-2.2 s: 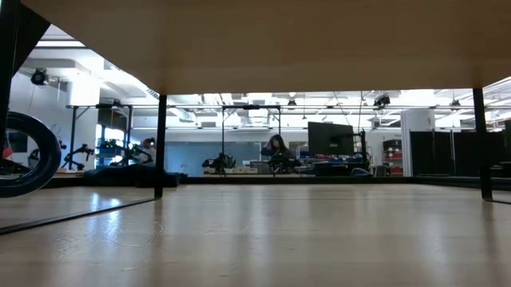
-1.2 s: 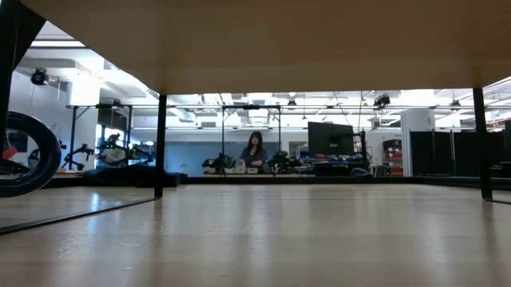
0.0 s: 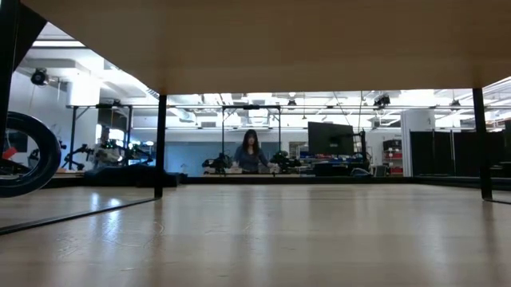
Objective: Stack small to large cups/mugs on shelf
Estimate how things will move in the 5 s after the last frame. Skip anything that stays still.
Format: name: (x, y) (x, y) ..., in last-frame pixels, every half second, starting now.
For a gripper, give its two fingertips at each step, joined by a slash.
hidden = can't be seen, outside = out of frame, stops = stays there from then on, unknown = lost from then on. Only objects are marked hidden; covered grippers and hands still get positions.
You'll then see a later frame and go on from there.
blue and cream ceramic mug: (24, 155) (24, 155) (24, 155) (24, 155) (24, 155) (24, 155) (24, 155) (24, 155) (28, 151) (71, 118) (161, 111)
left gripper: outside outside outside outside outside outside outside outside outside (67, 99)/(79, 99) (154, 95)/(162, 94)

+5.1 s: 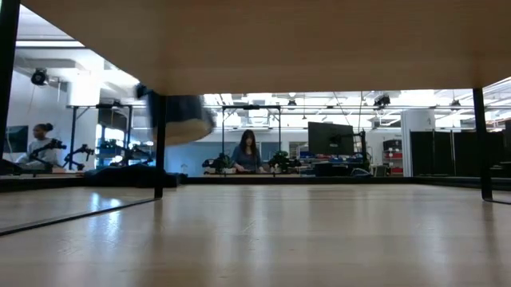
blue and cream ceramic mug: (179, 109) (250, 117) (291, 136) (297, 160) (310, 162) (316, 165) stops
left gripper: (171, 94)/(179, 93) (241, 104)/(248, 102) (281, 124)/(288, 122) (286, 147)/(293, 146) (297, 149)/(304, 149) (303, 150)/(312, 148) (342, 114)/(356, 119) (316, 108)/(329, 113) (273, 112)/(282, 115) (245, 117)/(252, 118) (274, 132)/(281, 127)
right gripper: outside outside outside outside outside outside outside outside outside (328, 143)/(336, 143) (331, 154)/(343, 155)

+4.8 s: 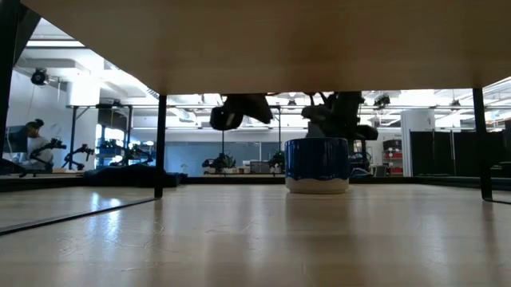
blue and cream ceramic mug: (317, 165) (320, 165) (329, 165) (339, 166) (340, 166) (340, 166) (340, 166) (343, 166) (341, 166) (337, 167) (335, 167)
left gripper: (267, 124)/(273, 119) (286, 144)/(293, 139) (297, 153)/(304, 150) (294, 150)/(300, 147) (285, 157)/(289, 153) (291, 150)/(298, 145) (299, 157)/(305, 152) (303, 160)/(307, 156) (303, 159)/(307, 156) (301, 156)/(305, 152) (294, 152)/(298, 148)
right gripper: (324, 155)/(337, 155) (342, 154)/(351, 155) (356, 148)/(362, 149) (356, 130)/(361, 131) (355, 112)/(360, 113) (361, 137)/(371, 140) (365, 152)/(374, 153) (367, 156)/(375, 156) (362, 155)/(369, 156) (358, 146)/(364, 147) (364, 129)/(369, 130)

